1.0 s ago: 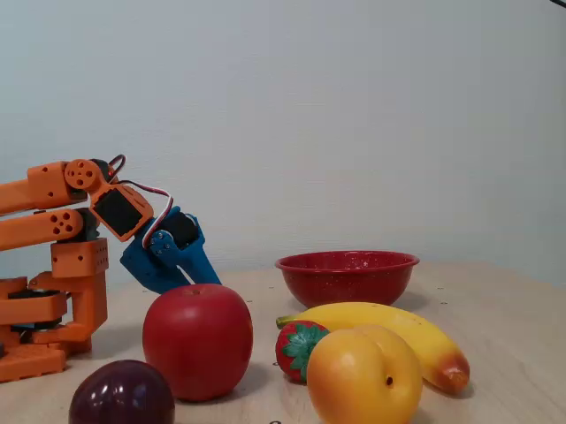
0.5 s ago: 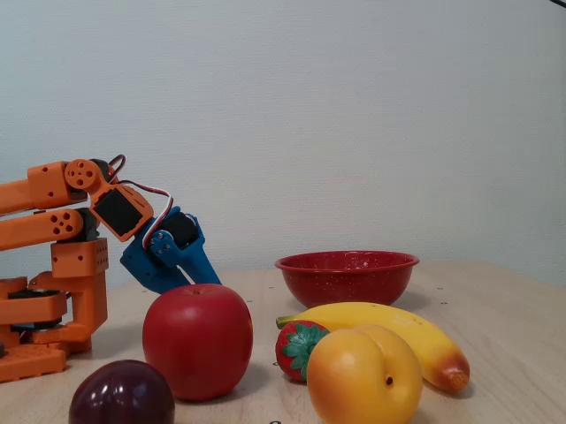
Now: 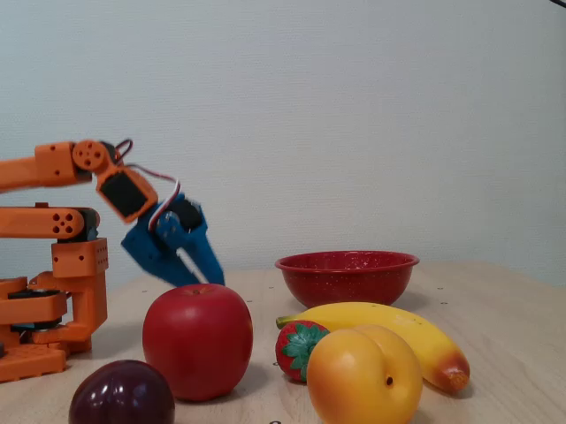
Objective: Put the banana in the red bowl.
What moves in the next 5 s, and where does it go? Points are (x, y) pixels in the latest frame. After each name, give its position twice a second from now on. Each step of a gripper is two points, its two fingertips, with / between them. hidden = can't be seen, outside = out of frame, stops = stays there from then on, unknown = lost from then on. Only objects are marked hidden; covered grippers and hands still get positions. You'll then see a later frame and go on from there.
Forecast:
yellow banana: (389, 334) (389, 334) (389, 334) (389, 334) (389, 334) (389, 334) (388, 335) (380, 312) (367, 272) (354, 232) (350, 226)
blue gripper: (215, 298)/(223, 290) (241, 262)/(249, 254) (274, 256)/(283, 250) (317, 276)/(344, 267) (347, 323)/(405, 307) (349, 357)/(421, 336) (361, 356)/(415, 338) (363, 332)/(406, 314) (357, 292)/(393, 272) (352, 252)/(381, 231) (351, 245)/(377, 225)

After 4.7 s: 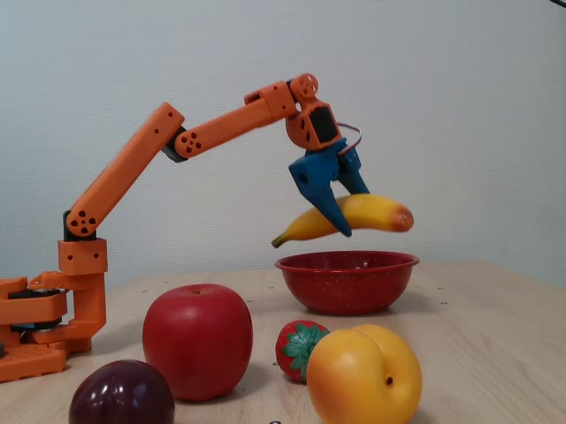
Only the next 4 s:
yellow banana: (348, 216) (350, 232) (350, 240) (357, 248) (366, 255) stops
blue gripper: (349, 236)/(376, 215) (352, 252)/(378, 232) (351, 259)/(378, 239) (351, 240)/(372, 224) (329, 187)/(340, 176) (266, 222)/(272, 213) (233, 291)/(239, 282) (232, 310)/(239, 300) (232, 310)/(239, 300)

